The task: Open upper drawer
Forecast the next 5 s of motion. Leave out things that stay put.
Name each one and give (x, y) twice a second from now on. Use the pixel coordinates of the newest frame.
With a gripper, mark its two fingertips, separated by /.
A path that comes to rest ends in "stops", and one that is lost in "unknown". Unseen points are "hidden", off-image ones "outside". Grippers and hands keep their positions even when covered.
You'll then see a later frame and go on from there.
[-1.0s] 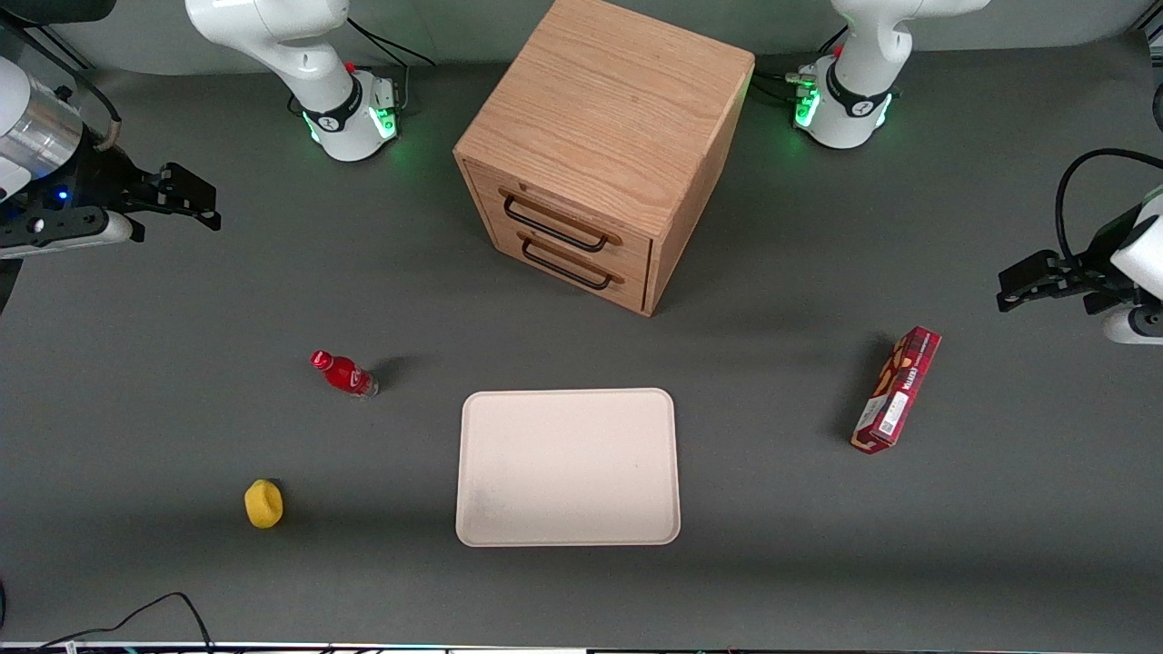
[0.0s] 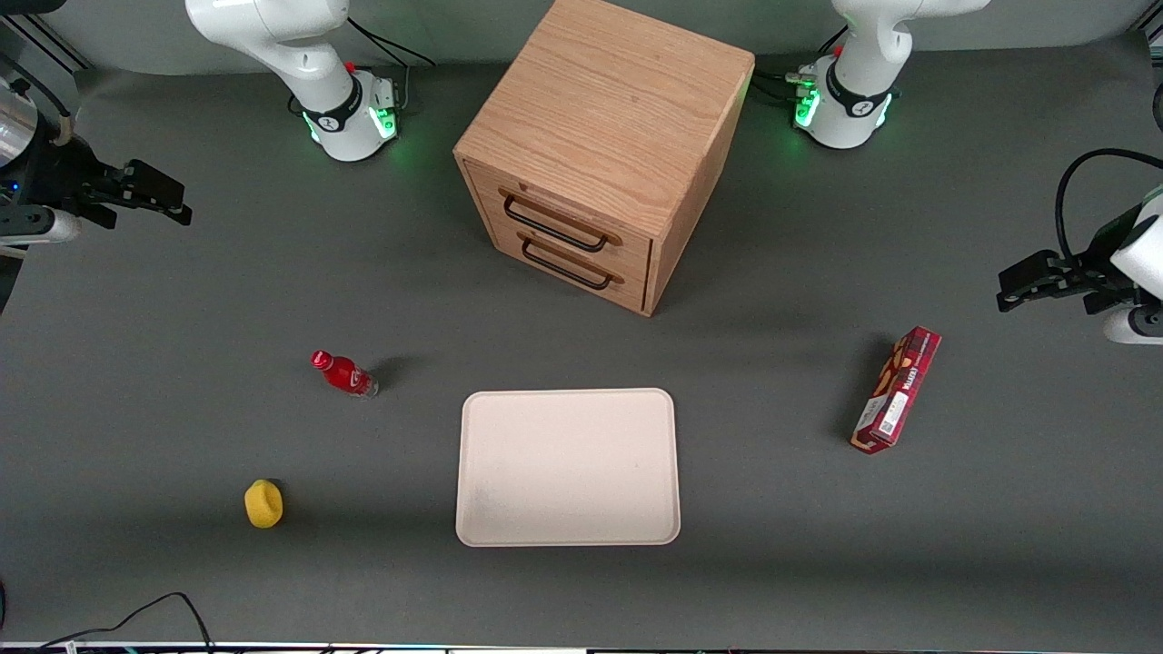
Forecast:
wooden upper drawer with black handle: (592, 158) (592, 158) (592, 158) (592, 158) (592, 158) (592, 158) (592, 158) (592, 159) (579, 181) (567, 201) (557, 219)
gripper: (118, 223)/(187, 220) (119, 217)/(188, 216) (221, 220)/(289, 192) (358, 266)/(396, 207) (471, 266)/(492, 206) (515, 280)/(531, 224) (538, 281)/(554, 227) (547, 282)/(563, 229) (539, 315)/(558, 263) (518, 339)/(539, 289) (509, 357)/(531, 307)

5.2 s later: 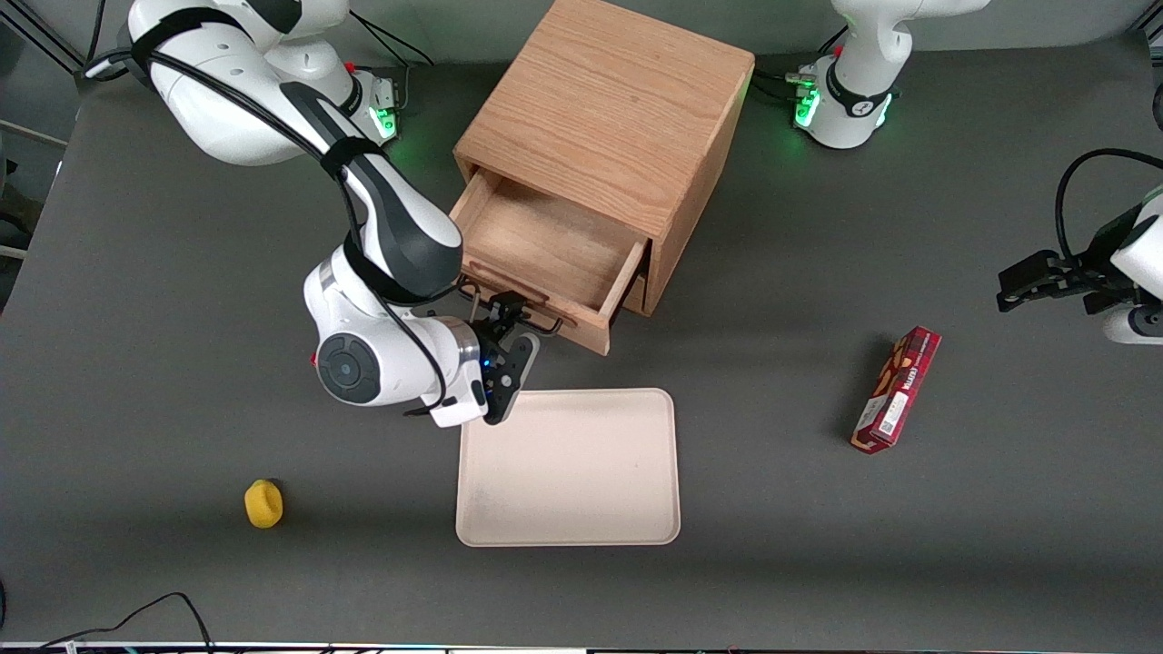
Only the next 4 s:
wooden upper drawer with black handle: (554, 225) (541, 247) (534, 262) (527, 275) (520, 287) stops
gripper: (503, 367)/(526, 317) (482, 391)/(505, 340) (469, 399)/(490, 346) (459, 414)/(480, 361) (436, 429)/(457, 373) (335, 385)/(380, 320) (205, 256)/(268, 209) (163, 229)/(229, 198) (145, 212)/(213, 195)

